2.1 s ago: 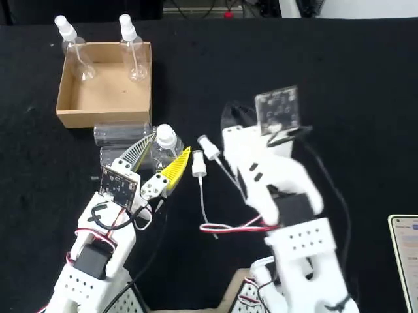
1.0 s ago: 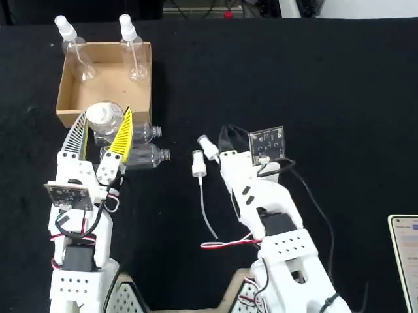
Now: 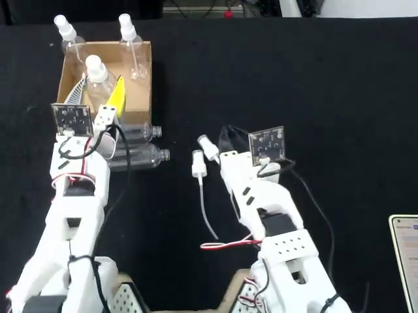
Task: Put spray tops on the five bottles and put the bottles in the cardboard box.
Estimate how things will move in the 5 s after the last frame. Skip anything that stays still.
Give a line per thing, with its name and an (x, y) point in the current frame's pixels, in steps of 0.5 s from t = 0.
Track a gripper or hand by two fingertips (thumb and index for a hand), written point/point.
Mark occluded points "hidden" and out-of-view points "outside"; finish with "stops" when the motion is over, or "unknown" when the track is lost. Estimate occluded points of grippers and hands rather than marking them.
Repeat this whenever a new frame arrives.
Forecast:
clear bottle with white spray top: (101, 85) (102, 73) (103, 63) (105, 58) (99, 57) (92, 55) stops
left gripper: (86, 76)/(121, 76) (87, 67)/(121, 65) (89, 59)/(121, 57) (91, 55)/(122, 53) (84, 54)/(115, 50) (78, 52)/(108, 48) stops
human hand on the left: outside outside outside (46, 301)/(39, 280) (55, 304)/(35, 270) (64, 307)/(30, 260) (67, 303)/(35, 255) (71, 299)/(39, 250) (70, 297)/(42, 248) (68, 297)/(46, 250) (66, 296)/(48, 249)

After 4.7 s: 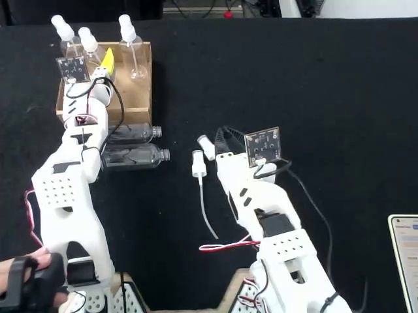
left gripper: (80, 52)/(110, 48) (80, 51)/(110, 47) (80, 49)/(110, 45) (80, 48)/(110, 44) (80, 48)/(115, 44) (80, 48)/(117, 47) (80, 48)/(117, 48) (79, 49)/(116, 49) (78, 52)/(116, 52) (77, 57)/(116, 57) (65, 71)/(104, 67)
human hand on the left: (67, 297)/(49, 252) (66, 295)/(47, 248) (68, 290)/(48, 244) (70, 288)/(49, 241) (68, 290)/(49, 244) (67, 291)/(46, 244) (66, 294)/(45, 245) (62, 302)/(43, 253) (51, 311)/(37, 264) (43, 312)/(35, 270) outside

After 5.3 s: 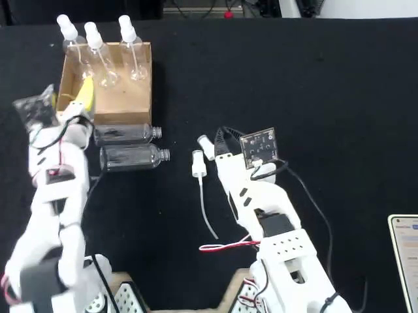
clear plastic bottle: (133, 157) (133, 157) (133, 157) (133, 157) (133, 157) (133, 158) (133, 162) (134, 177) (134, 192) stops
left gripper: (52, 85)/(89, 76) (42, 121)/(82, 109) (81, 140)/(120, 147) (94, 144)/(130, 156) (100, 143)/(133, 149) (104, 144)/(134, 144) (105, 155)/(134, 157) (110, 168)/(133, 182) (121, 169)/(128, 186) (135, 178)/(139, 207) (142, 181)/(149, 213)
right gripper: (219, 129)/(224, 127) (219, 130)/(224, 128) (219, 130)/(224, 128) (219, 130)/(224, 128) (219, 130)/(224, 128) (219, 130)/(224, 128) (219, 130)/(224, 128) (219, 130)/(224, 128) (219, 130)/(224, 128) (223, 129)/(228, 127) (228, 128)/(233, 126)

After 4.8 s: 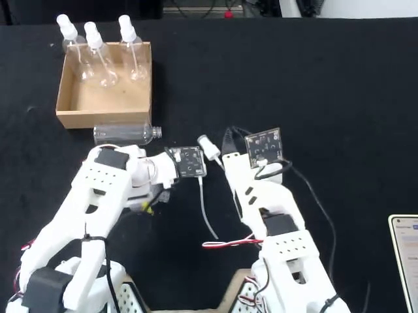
clear plastic bottle: (137, 195) (133, 194) (130, 192) (129, 192) (125, 192) (127, 179) (137, 162) (143, 154) (144, 152) (144, 153) (143, 156)
white spray top with tube: (216, 158) (216, 158) (216, 158) (216, 158) (216, 158) (216, 158) (216, 158) (216, 158) (217, 158) (218, 159) (242, 156)
left gripper: (142, 181)/(150, 213) (142, 181)/(147, 214) (135, 179)/(138, 210) (131, 179)/(136, 210) (121, 179)/(131, 207) (117, 171)/(137, 189) (124, 152)/(154, 162) (129, 143)/(161, 151) (129, 143)/(161, 152) (129, 144)/(161, 153) (129, 146)/(161, 155)
right gripper: (228, 128)/(233, 126) (228, 128)/(233, 126) (228, 128)/(233, 126) (228, 128)/(233, 126) (228, 128)/(233, 126) (221, 135)/(227, 133) (212, 143)/(220, 140) (207, 148)/(221, 142) (206, 151)/(222, 144) (206, 153)/(219, 145) (231, 146)/(246, 141)

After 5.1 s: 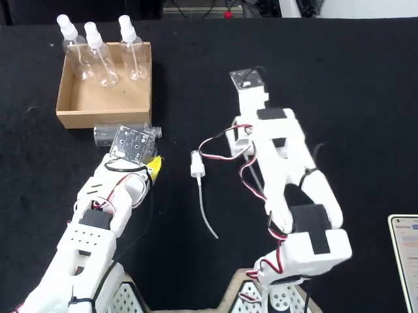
clear plastic bottle: (143, 156) (143, 156) (143, 156) (143, 156) (145, 157) (157, 158) (174, 153) (174, 151) stops
white spray top with tube: (247, 155) (262, 177) (263, 177) (263, 177) (264, 167) (260, 122) (233, 86) (219, 71) (206, 56) (200, 53) (190, 60)
left gripper: (129, 147)/(161, 156) (129, 147)/(161, 156) (129, 147)/(161, 156) (129, 147)/(161, 156) (132, 147)/(163, 157) (146, 145)/(177, 158) (168, 135)/(197, 149) (167, 134)/(197, 147) (167, 132)/(196, 144) stops
right gripper: (236, 145)/(251, 140) (249, 166)/(263, 161) (249, 166)/(264, 161) (250, 166)/(264, 161) (252, 154)/(267, 149) (254, 95)/(271, 95) (229, 56)/(251, 58) (215, 42)/(238, 44) (201, 28)/(225, 30) (193, 26)/(217, 28) (181, 33)/(206, 34)

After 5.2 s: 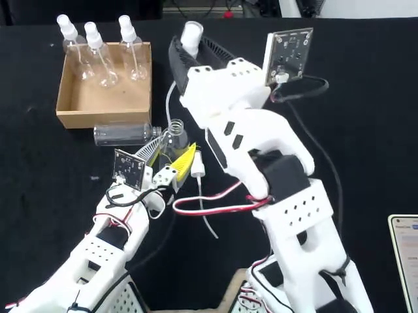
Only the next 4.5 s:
white spray top with tube: (184, 62) (183, 68) (183, 75) (182, 83) (180, 99) (179, 116) (178, 125) (176, 129) (179, 130) (174, 125)
right gripper: (174, 37)/(199, 36) (174, 43)/(198, 42) (173, 50)/(197, 48) (172, 59)/(196, 56) (170, 76)/(194, 72) (168, 93)/(191, 88) (167, 103)/(189, 97) (166, 109)/(187, 102) (170, 114)/(197, 106) (174, 101)/(203, 89)

